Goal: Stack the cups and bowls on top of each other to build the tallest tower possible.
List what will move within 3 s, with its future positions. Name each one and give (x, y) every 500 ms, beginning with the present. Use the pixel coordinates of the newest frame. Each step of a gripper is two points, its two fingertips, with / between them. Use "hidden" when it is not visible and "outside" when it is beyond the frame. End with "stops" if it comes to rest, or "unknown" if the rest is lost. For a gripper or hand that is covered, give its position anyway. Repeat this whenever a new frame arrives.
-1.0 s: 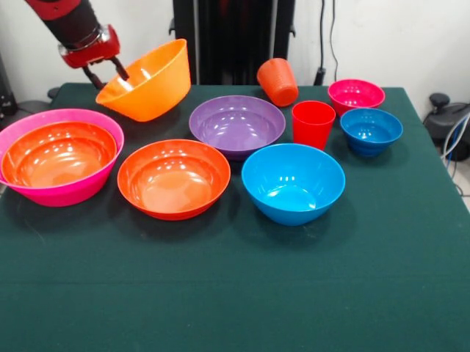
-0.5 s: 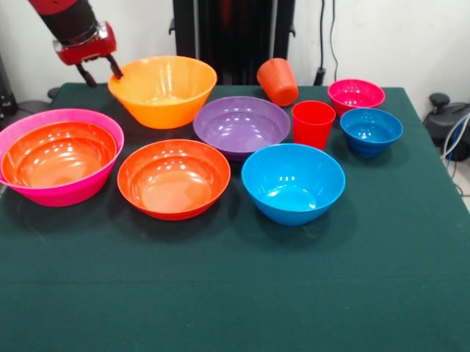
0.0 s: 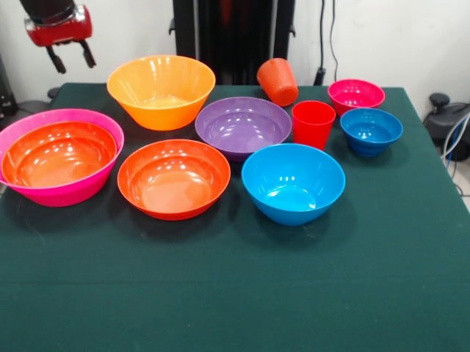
gripper: (93, 68)/(71, 72) (90, 66)/(68, 70) (88, 65)/(67, 69) (91, 65)/(70, 69) (102, 66)/(82, 71) (121, 61)/(101, 67) (136, 68)/(118, 75)

